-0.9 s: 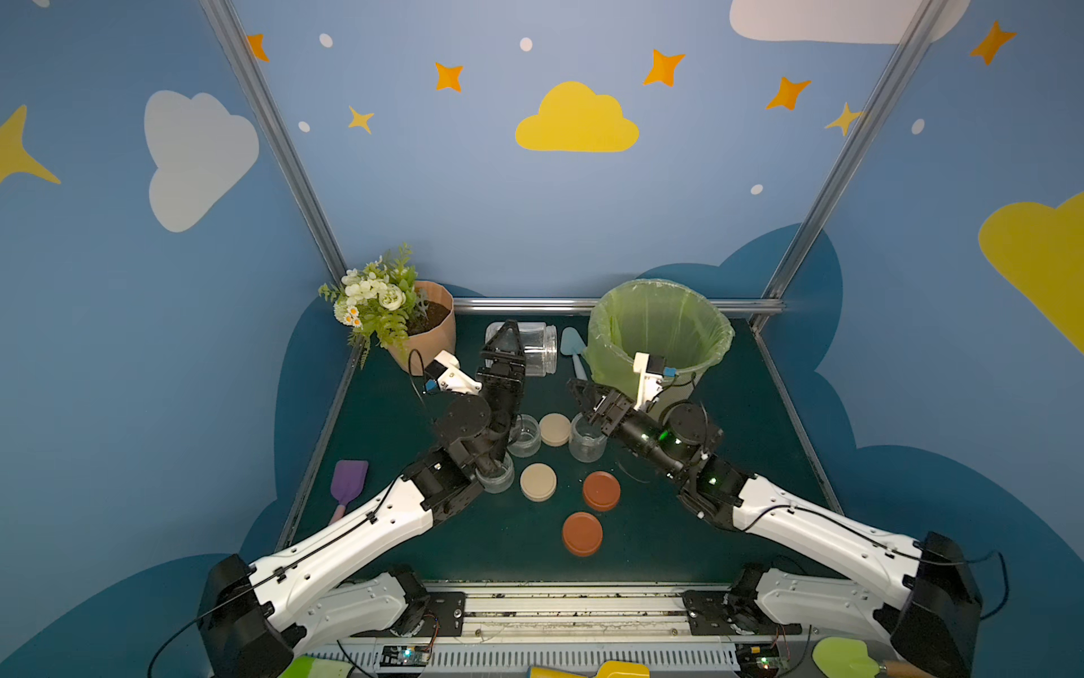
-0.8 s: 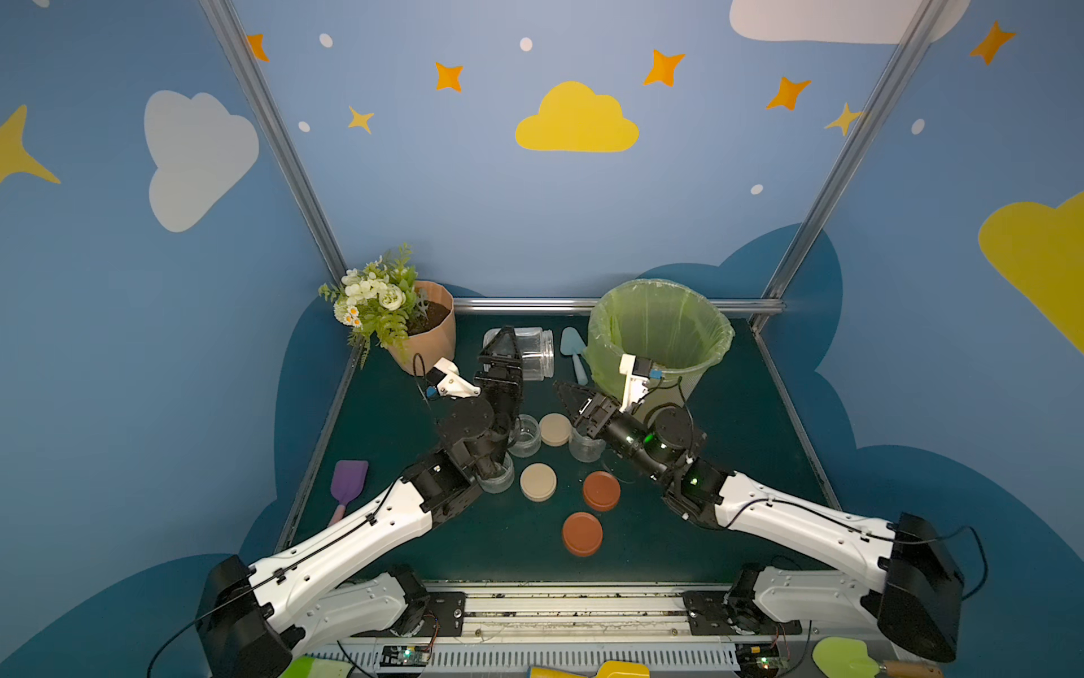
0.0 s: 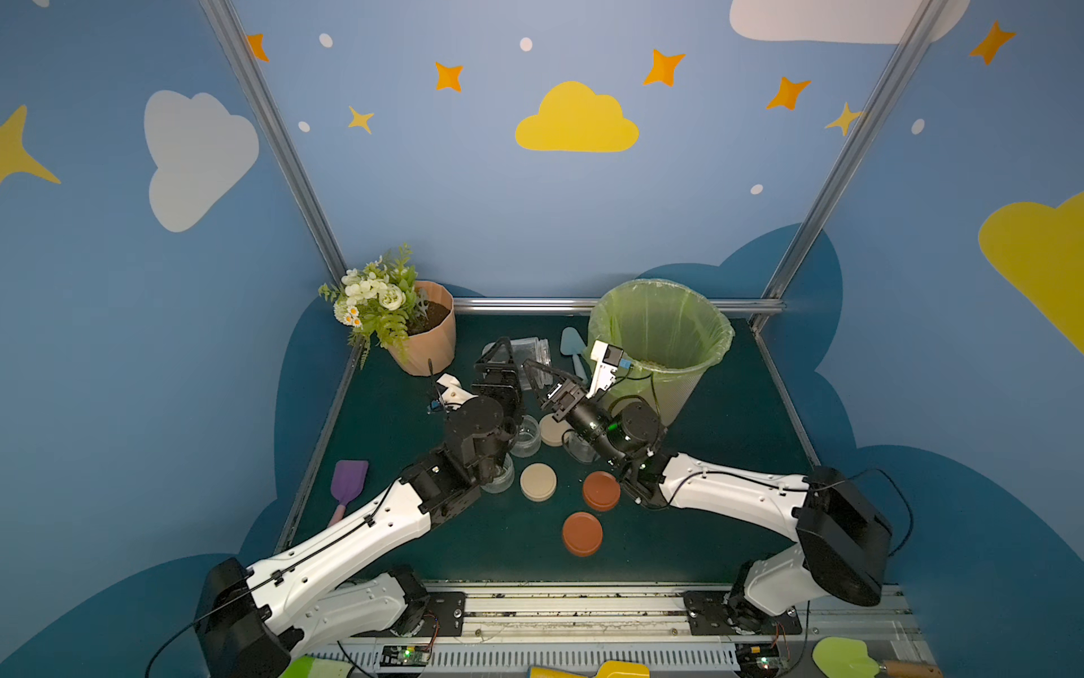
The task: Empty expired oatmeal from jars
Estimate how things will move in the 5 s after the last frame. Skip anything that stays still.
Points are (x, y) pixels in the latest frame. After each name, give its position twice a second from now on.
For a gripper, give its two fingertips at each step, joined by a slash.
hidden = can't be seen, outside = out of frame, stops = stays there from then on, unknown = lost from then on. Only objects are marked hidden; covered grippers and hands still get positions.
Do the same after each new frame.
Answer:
large clear glass jar: (517, 359) (520, 361) (520, 361) (535, 361) (542, 387) (541, 439) (535, 488) (532, 512) (528, 517) stops
left gripper: (505, 341)/(503, 383) (506, 341)/(505, 385) (505, 342)/(503, 385) (492, 342)/(486, 387) (484, 353)/(468, 397) (480, 378)/(448, 414) (470, 406)/(425, 441) (455, 427)/(400, 471) (455, 432)/(398, 477) stops
right gripper: (528, 363)/(534, 398) (522, 353)/(528, 386) (520, 349)/(527, 383) (533, 347)/(541, 382) (533, 373)/(551, 401) (521, 435)/(553, 448) (516, 495)/(551, 489) (516, 527)/(549, 509) (513, 535)/(546, 513) stops

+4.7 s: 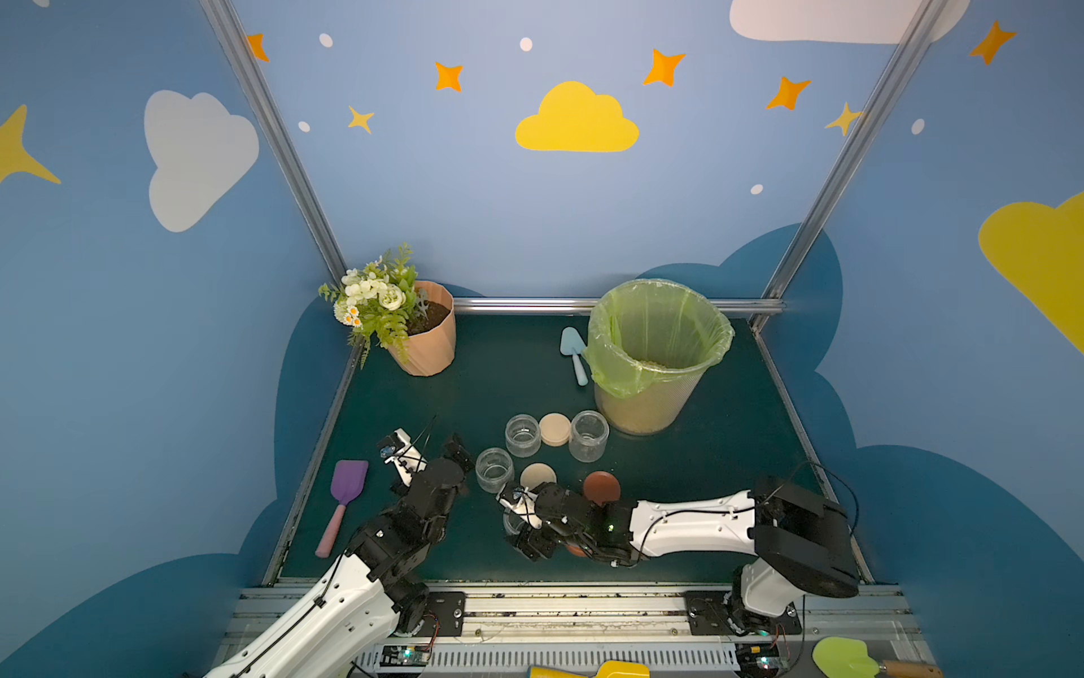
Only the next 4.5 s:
left gripper: (456, 436)/(398, 481) (455, 436)/(397, 481) (454, 436)/(396, 481) (455, 436)/(396, 479) (462, 421)/(400, 455) (446, 403)/(381, 433) stops
right gripper: (510, 539)/(544, 515) (513, 544)/(546, 515) (516, 548)/(548, 515) (532, 527)/(557, 495) (600, 472)/(637, 464) (669, 431)/(677, 458) (706, 439)/(722, 452) (706, 436)/(735, 441) (700, 427)/(740, 430) (694, 419)/(744, 418)

